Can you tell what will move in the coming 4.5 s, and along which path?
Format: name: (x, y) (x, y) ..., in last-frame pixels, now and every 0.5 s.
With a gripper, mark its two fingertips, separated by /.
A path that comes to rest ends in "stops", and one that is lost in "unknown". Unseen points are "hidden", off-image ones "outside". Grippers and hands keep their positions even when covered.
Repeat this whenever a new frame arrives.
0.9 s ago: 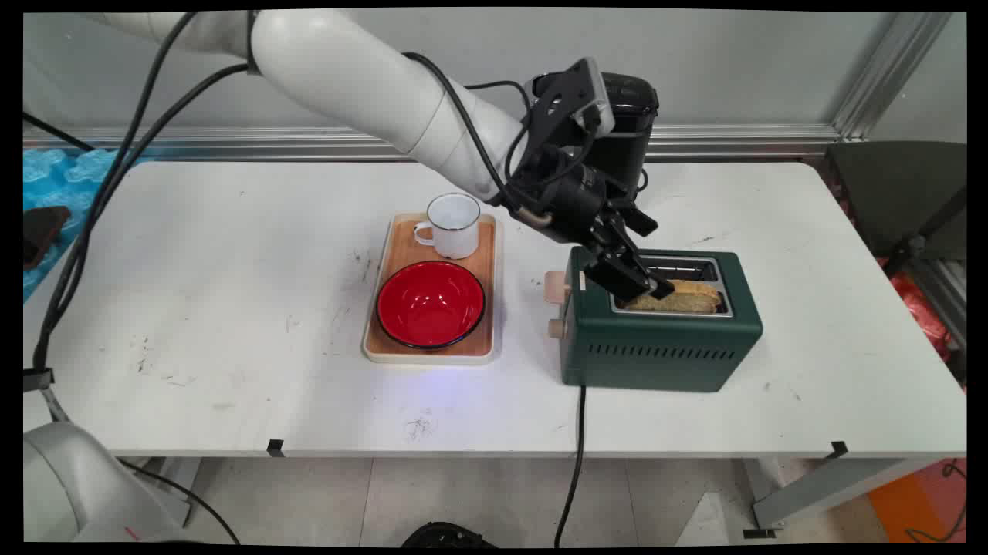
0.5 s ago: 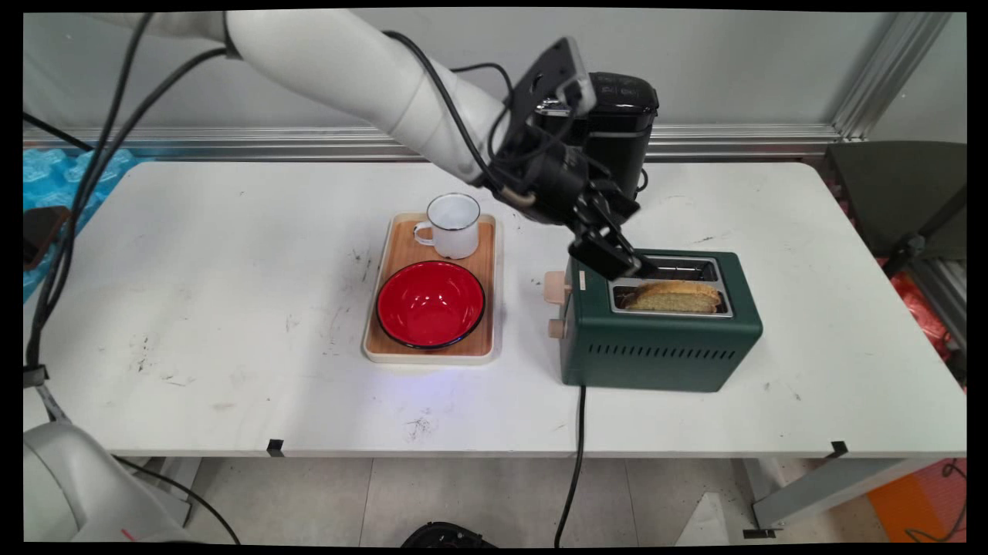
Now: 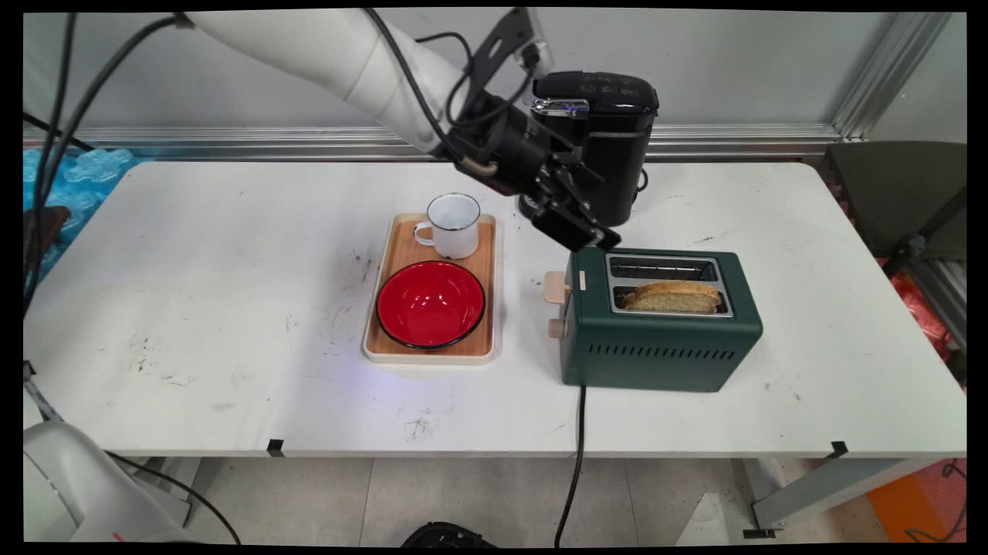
black robot gripper: (614, 244)/(602, 180) (584, 244)/(585, 203) (568, 240)/(570, 220) (557, 242)/(559, 236) (554, 255)/(557, 248) (555, 267)/(557, 261) (556, 278)/(557, 272) (555, 285)/(557, 279) (554, 292)/(557, 286) (554, 296)/(557, 290)

